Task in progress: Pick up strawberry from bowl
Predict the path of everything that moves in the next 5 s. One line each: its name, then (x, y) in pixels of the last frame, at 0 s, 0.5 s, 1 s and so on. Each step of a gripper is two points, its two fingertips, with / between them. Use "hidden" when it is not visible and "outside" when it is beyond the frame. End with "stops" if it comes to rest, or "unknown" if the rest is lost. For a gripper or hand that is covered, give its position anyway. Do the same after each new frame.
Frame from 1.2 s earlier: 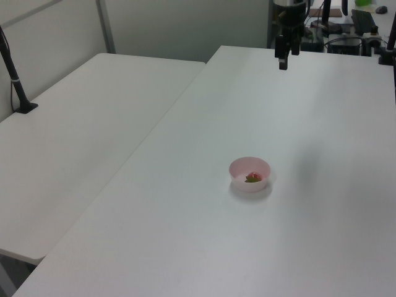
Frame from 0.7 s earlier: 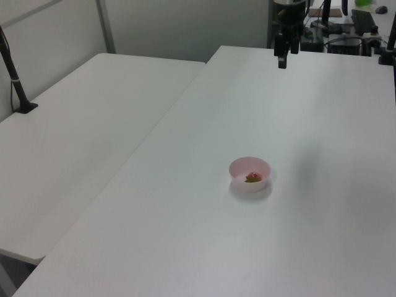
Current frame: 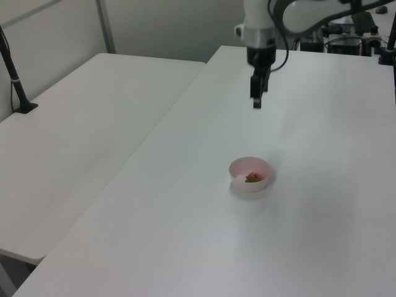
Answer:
gripper: (264, 92)/(258, 107) (248, 138)/(240, 153) (249, 160)/(238, 173) (250, 171)/(240, 183) (254, 177)/(245, 189) (252, 179)/(246, 187) (251, 179)/(246, 186) (251, 172)/(244, 183) (258, 162)/(254, 179) (261, 158)/(258, 175) (262, 160)/(263, 177)

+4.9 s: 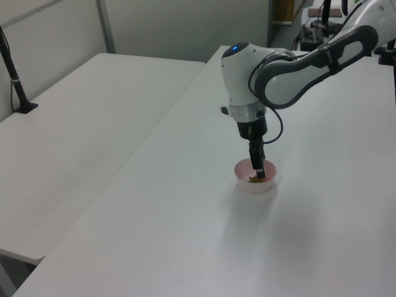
red strawberry: (260, 181) (261, 179) (260, 179) (260, 179) (260, 179) (257, 174) (252, 150) (261, 119) (271, 114) (274, 115) (275, 114)
gripper: (262, 160)/(262, 177) (264, 165)/(265, 181) (263, 168)/(264, 181) (259, 173)/(260, 187) (259, 177)/(259, 186) (257, 176)/(257, 184) (247, 145)/(247, 152) (260, 115)/(258, 121) (269, 111)/(266, 122) (268, 87)/(261, 101) (292, 48)/(284, 61)

